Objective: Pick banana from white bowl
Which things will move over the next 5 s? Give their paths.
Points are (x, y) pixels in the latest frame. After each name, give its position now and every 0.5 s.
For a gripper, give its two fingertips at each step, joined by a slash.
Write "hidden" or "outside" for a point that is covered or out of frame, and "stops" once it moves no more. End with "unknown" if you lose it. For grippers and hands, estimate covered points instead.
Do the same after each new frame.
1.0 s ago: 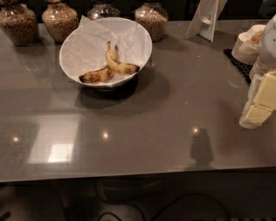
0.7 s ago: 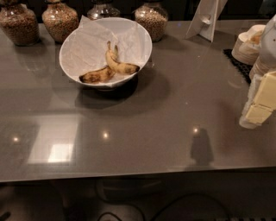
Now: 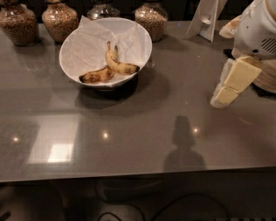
robot gripper: (221, 103)/(215, 104) (180, 83)/(176, 83) (140, 68)/(136, 67) (136, 68)/(133, 67) (126, 65)/(123, 63) (116, 63)/(114, 60) (113, 65)/(114, 61) (110, 69)/(114, 62) (109, 76)/(116, 63) (110, 78)/(117, 63) (111, 73)/(117, 60)

